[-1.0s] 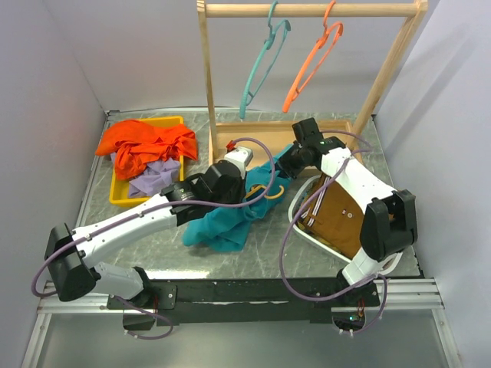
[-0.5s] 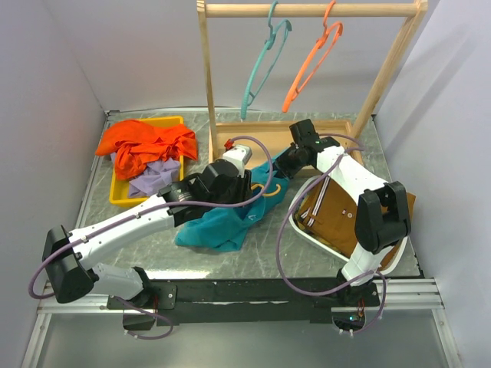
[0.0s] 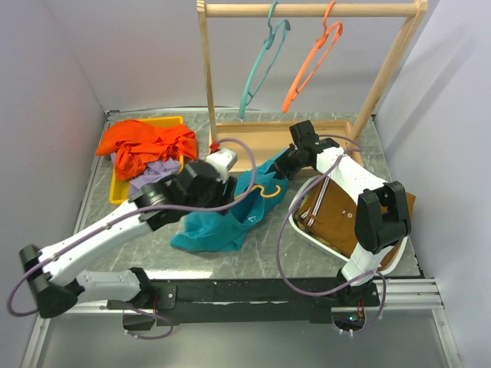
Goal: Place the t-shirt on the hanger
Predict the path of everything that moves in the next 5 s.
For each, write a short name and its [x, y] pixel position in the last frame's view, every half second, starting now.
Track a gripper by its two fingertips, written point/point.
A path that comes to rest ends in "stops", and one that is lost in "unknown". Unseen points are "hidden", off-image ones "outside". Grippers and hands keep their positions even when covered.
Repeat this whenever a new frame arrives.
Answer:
teal t-shirt: [232, 211] [236, 209] [237, 206] [238, 205] [238, 205] [238, 206] [233, 211] [233, 216] [229, 212] [220, 196] [217, 168]
yellow hanger: [245, 197] [244, 201] [245, 207] [246, 211] [247, 212] [246, 213] [239, 210] [234, 211] [220, 196] [204, 162] [203, 123]
robot's left gripper: [217, 192]/[233, 200] [205, 218]/[222, 229] [210, 229]/[226, 243] [213, 227]/[230, 244] [220, 226]/[233, 240] [228, 226]/[230, 229] [232, 229]/[232, 229] [230, 237]/[231, 237] [220, 230]/[221, 230] [201, 180]/[201, 179] [201, 148]/[201, 148]
robot's right gripper: [267, 174]/[268, 176] [268, 177]/[269, 179] [268, 189]/[269, 191] [268, 193]/[269, 194] [267, 191]/[268, 193] [261, 194]/[262, 195] [254, 179]/[269, 190] [257, 161]/[274, 171] [268, 156]/[286, 161] [276, 153]/[295, 158] [283, 151]/[302, 156]

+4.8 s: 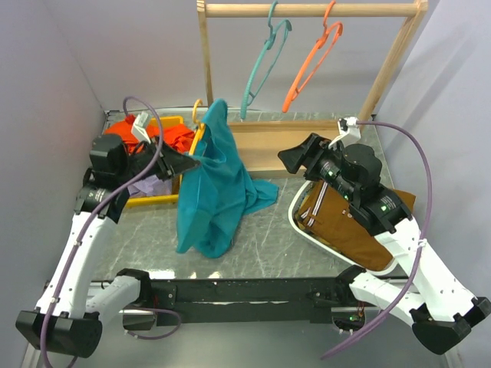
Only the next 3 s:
teal t-shirt: [216, 184] [219, 150] [220, 123] [226, 108] [227, 112] [225, 116] [224, 127]
yellow hanger: [199, 142] [206, 102] [211, 67] [223, 49] [224, 48] [222, 51] [225, 52]
robot's left gripper: [199, 163]/[200, 163] [203, 126]/[203, 126] [208, 88]/[209, 88] [225, 69]/[225, 69] [226, 64]/[226, 64] [220, 74]/[224, 68] [178, 99]/[191, 93]

